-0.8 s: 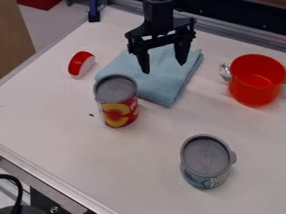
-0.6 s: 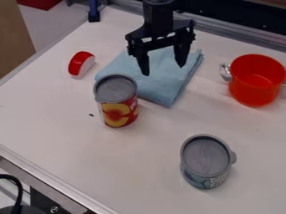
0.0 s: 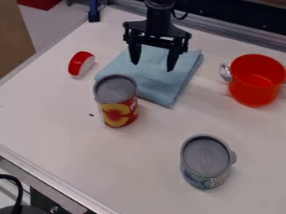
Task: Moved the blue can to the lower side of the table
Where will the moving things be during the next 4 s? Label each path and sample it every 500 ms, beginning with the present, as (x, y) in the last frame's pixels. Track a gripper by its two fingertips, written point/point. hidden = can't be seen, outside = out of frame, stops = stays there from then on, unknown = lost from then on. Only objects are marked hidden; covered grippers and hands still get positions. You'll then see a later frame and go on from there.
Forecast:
blue can with gray lid: (206, 161) (206, 161) (206, 161) (206, 161) (206, 161) (201, 169) (191, 185) (186, 201) (185, 205)
black robot gripper: (135, 64)/(169, 71) (150, 79)/(184, 87) (168, 92)/(205, 100) (184, 109)/(223, 117) (194, 127)/(234, 136) (188, 145)/(229, 156) (177, 162)/(219, 177) (172, 178)/(216, 194) (170, 168)/(214, 183)

